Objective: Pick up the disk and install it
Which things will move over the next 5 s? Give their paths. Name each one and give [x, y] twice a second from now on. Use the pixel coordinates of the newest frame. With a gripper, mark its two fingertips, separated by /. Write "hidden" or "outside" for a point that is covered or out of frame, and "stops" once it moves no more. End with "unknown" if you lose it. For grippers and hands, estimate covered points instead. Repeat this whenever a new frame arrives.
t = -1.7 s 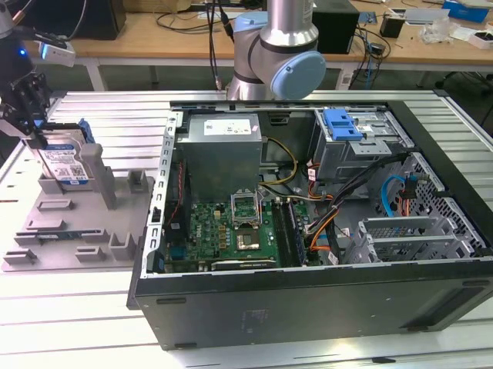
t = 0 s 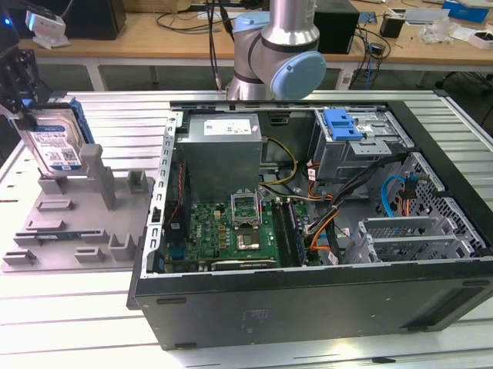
hard disk in blue caddy: [56, 141] [50, 129] [45, 117] [39, 106] [33, 94] [28, 85] [24, 77] [23, 72] [28, 73] [40, 74] [55, 75]
gripper: [33, 117]/[26, 126] [29, 109]/[21, 118] [21, 94]/[12, 103] [13, 80]/[4, 89] [5, 64]/outside outside outside outside outside [10, 42]/outside [23, 41]/[13, 49]

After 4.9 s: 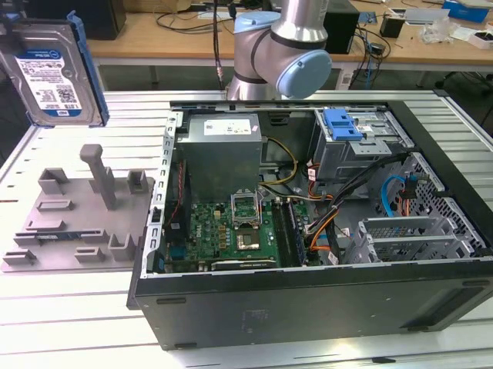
hard disk in blue caddy: [52, 75] [68, 74] [85, 74] [102, 74] [125, 77] [148, 80] [172, 83] [195, 86] [217, 90] [246, 95] [269, 100]
gripper: [19, 41]/[9, 49] [39, 40]/[29, 48] [57, 40]/[48, 48] [78, 40]/[71, 48] [103, 42]/[96, 51] [127, 46]/[122, 54] [147, 49]/[142, 58] [171, 53]/[168, 62] [193, 56]/[191, 66] [216, 60]/[216, 70] [245, 65]/[246, 75]

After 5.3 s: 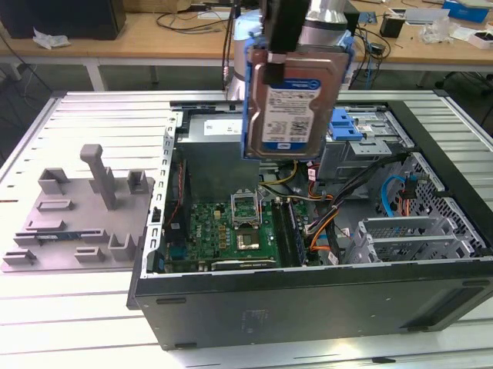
hard disk in blue caddy: [293, 104] [307, 106] [315, 107] [316, 109] [318, 113] [322, 121] [328, 127] [336, 133] [345, 138] [353, 144] [368, 149]
gripper: [264, 68]/[266, 79] [290, 72]/[293, 83] [290, 72]/[294, 83] [290, 72]/[294, 83] [292, 78]/[296, 89] [295, 83]/[299, 96] [298, 92]/[302, 107] [300, 98]/[304, 113] [308, 103]/[313, 119] [323, 108]/[329, 124] [338, 111]/[344, 128]

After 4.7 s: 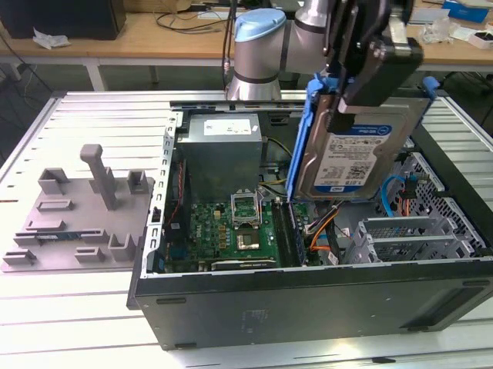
hard disk in blue caddy: [357, 146] [375, 150] [393, 155] [412, 159] [430, 163] [437, 165] [445, 166] [452, 168] stops
gripper: [329, 109]/[335, 126] [347, 113]/[355, 131] [368, 118]/[377, 135] [389, 122]/[399, 141] [412, 128]/[424, 146] [430, 131]/[443, 150] [436, 132]/[450, 151] stops

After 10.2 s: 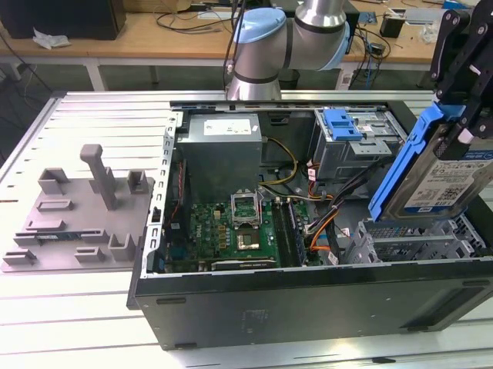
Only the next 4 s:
hard disk in blue caddy: [449, 168] [448, 171] [448, 174] [447, 176] [446, 179] [445, 181] [444, 183] [443, 185] [442, 187]
gripper: [433, 134]/[446, 153] [432, 135]/[445, 154] [432, 137]/[445, 156] [430, 139]/[444, 158] [430, 145]/[443, 164] [428, 150]/[441, 169] [428, 152]/[441, 171] [426, 154]/[440, 173] [425, 156]/[438, 175]

